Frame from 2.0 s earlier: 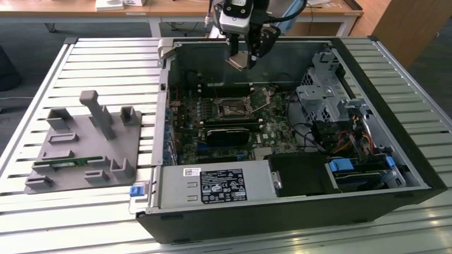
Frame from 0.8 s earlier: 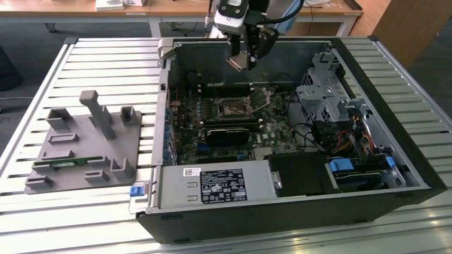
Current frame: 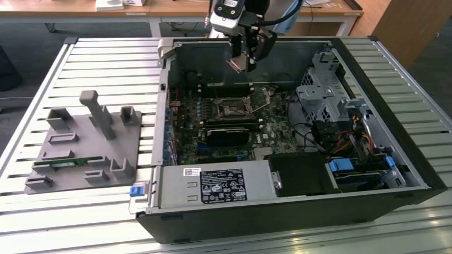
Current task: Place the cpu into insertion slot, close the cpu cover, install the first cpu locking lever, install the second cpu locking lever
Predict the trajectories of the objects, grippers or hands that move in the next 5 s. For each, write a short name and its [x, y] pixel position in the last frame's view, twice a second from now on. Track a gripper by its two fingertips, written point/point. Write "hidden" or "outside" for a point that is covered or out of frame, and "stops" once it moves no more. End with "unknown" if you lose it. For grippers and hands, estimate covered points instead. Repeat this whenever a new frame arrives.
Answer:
silver CPU chip: [240, 62] [240, 63] [240, 63] [240, 65] [240, 66] [240, 67] [240, 68] [240, 70] stops
gripper: [249, 75]/[236, 64] [248, 76]/[237, 64] [248, 77]/[238, 65] [248, 78]/[238, 66] [248, 79]/[238, 67] [248, 80]/[238, 68] [247, 81]/[238, 68] [247, 82]/[238, 70] stops

